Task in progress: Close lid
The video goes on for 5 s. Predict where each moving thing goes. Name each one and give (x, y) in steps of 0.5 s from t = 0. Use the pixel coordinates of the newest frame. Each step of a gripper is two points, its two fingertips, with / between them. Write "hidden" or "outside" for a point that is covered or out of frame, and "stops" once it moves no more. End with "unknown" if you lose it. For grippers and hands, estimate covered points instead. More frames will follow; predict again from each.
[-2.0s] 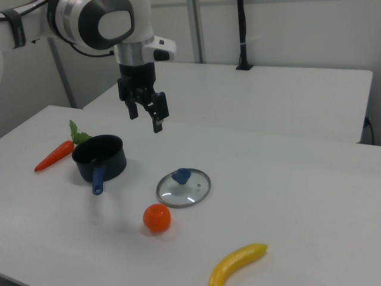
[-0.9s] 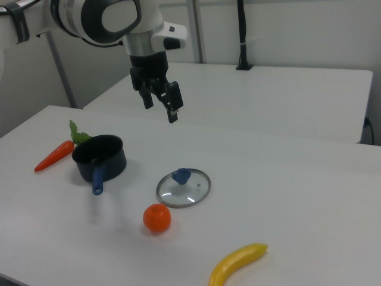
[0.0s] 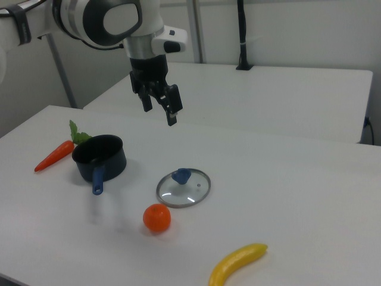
gripper: (173, 123)/(151, 111) (174, 123)/(152, 111) (173, 125)/(151, 112) (173, 128)/(151, 115) (183, 143)/(162, 129) (197, 157)/(177, 145) (193, 165)/(174, 153) (191, 176)/(173, 164) (193, 179)/(175, 167) (192, 181)/(176, 171) (190, 183)/(176, 173)

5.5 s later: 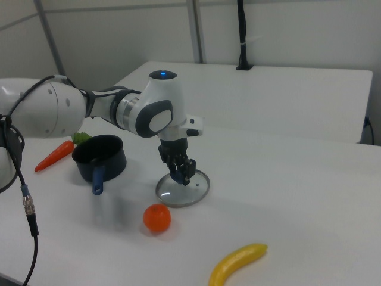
glass lid with blue knob: (183, 187) (170, 175) (157, 164) (144, 152) (119, 143) (107, 143) (100, 145) (97, 147) stops
gripper: (187, 184)/(176, 176) (187, 182)/(176, 174) (180, 167)/(169, 159) (148, 147)/(138, 140) (118, 134)/(108, 128) (105, 139)/(95, 134) (102, 142)/(92, 137) (101, 144)/(91, 138) (100, 144)/(90, 138) (97, 144)/(82, 135) (105, 128)/(88, 120)

